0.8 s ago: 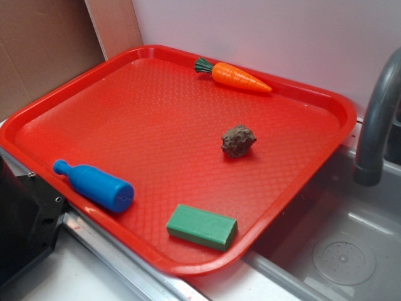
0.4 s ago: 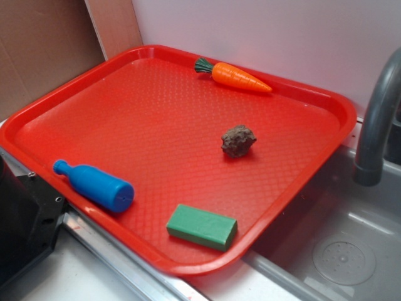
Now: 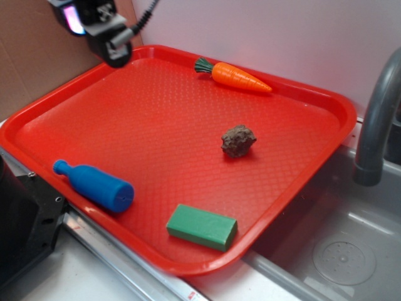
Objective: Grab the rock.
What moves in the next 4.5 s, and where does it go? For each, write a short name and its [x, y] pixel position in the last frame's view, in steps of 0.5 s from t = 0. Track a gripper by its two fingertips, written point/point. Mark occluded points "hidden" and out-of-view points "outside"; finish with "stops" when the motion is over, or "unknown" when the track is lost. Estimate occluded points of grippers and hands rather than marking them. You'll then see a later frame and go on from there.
robot's right gripper: [94, 36]/[123, 58] [185, 83]/[203, 112] [243, 110]/[252, 143] [242, 135]/[249, 171] [233, 129]/[242, 162] [242, 136]/[247, 169] [243, 153]/[248, 182] [216, 133]/[221, 159] [115, 43]/[137, 54] outside

